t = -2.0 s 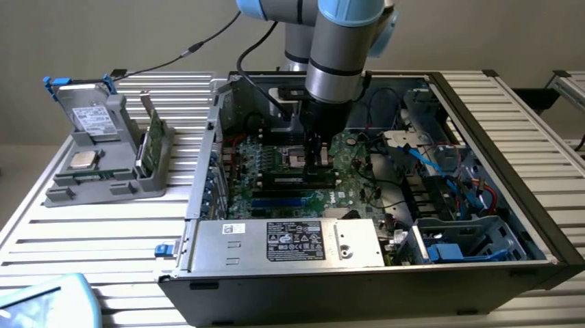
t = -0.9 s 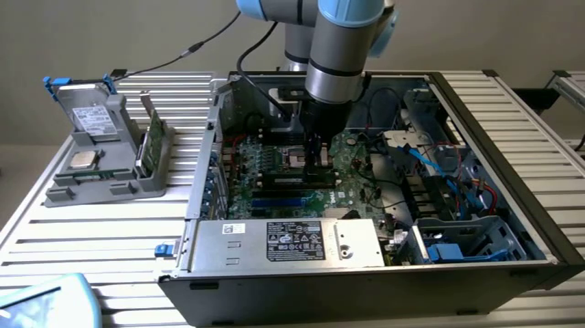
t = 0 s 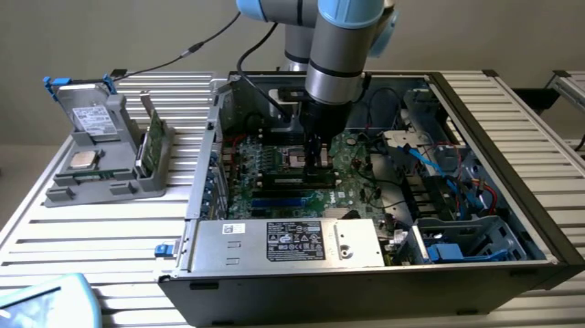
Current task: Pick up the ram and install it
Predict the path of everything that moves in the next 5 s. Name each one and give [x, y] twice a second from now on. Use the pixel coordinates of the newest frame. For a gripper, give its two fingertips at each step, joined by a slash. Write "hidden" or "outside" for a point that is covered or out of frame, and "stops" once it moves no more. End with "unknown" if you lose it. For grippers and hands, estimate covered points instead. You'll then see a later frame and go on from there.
gripper: [307, 178]/[308, 180] [307, 178]/[308, 180] [307, 175]/[309, 184] [306, 173]/[309, 185] [305, 172]/[308, 184] [301, 168]/[304, 180] [301, 165]/[303, 177] [301, 165]/[303, 177] [301, 165]/[303, 177] [301, 168]/[303, 175] [302, 171]/[302, 172]

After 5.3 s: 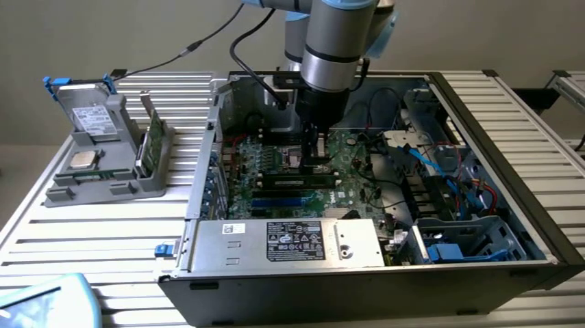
gripper: [304, 171]/[304, 172] [316, 171]/[316, 171] stops

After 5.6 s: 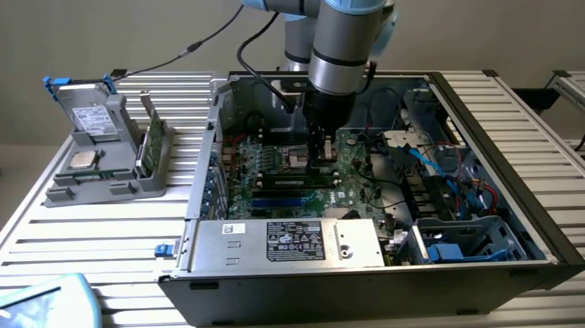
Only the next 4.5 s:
gripper: [311, 173]/[311, 173] [305, 172]/[305, 172] [298, 172]/[298, 172] [291, 172]/[291, 173] [284, 173]/[284, 173] stops

